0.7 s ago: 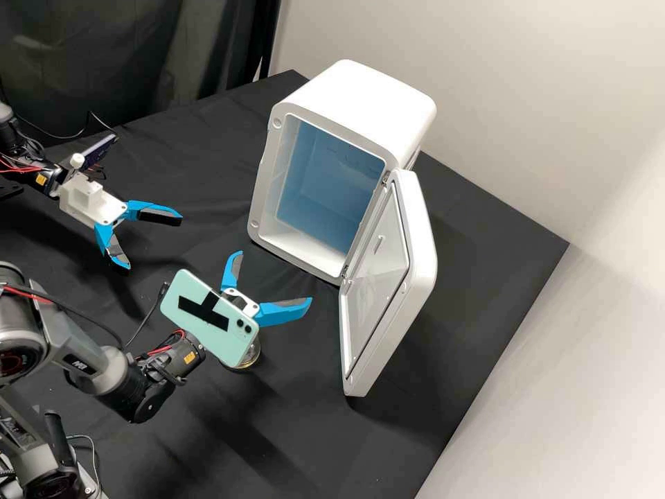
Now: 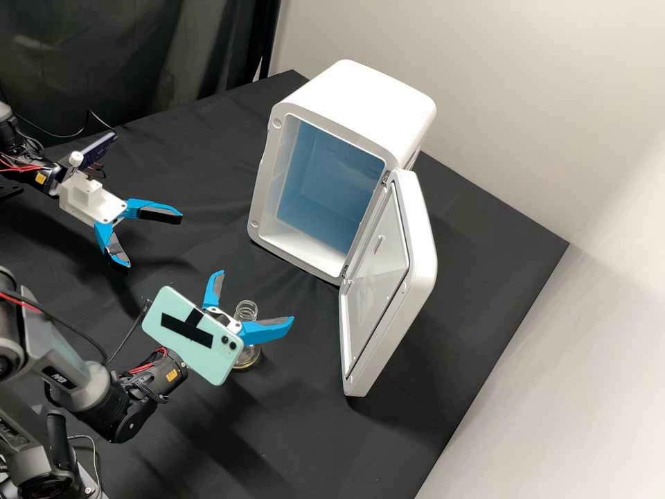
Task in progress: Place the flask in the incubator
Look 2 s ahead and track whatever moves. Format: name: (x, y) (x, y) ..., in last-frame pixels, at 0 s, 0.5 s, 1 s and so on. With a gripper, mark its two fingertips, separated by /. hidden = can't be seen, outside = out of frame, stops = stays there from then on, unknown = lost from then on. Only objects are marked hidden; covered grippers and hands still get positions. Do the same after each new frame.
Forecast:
right gripper: (223, 271)/(293, 318) (218, 291)/(287, 335) (220, 294)/(287, 337) (222, 296)/(288, 339) (224, 298)/(289, 341)

